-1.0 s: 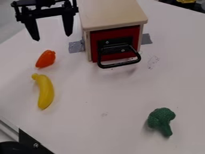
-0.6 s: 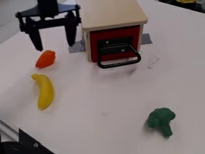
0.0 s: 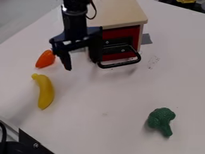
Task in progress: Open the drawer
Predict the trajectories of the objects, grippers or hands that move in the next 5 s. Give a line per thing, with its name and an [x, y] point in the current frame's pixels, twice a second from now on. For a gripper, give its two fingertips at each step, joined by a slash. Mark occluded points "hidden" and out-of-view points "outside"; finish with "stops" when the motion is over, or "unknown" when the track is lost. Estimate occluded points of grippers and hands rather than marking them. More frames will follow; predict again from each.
red drawer with black handle: [115, 46] [115, 46] [115, 46] [115, 46] [115, 46] [115, 46] [115, 47] [114, 50] [114, 54] [114, 57] [114, 58]
black robot gripper: [69, 70]/[95, 63] [81, 78]/[101, 67] [80, 82]/[98, 68] [84, 78]/[101, 64] [91, 74]/[107, 60] [94, 79]/[109, 65] [99, 82]/[110, 73] [98, 89]/[108, 80] [98, 96]/[107, 88] [94, 103]/[108, 93] [91, 100]/[110, 85]

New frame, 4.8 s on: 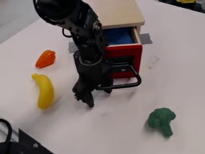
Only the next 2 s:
black robot gripper: [91, 107]/[109, 94] [87, 89]/[108, 75] [68, 75]/[93, 65] [50, 65]/[78, 59] [38, 70]/[64, 63]

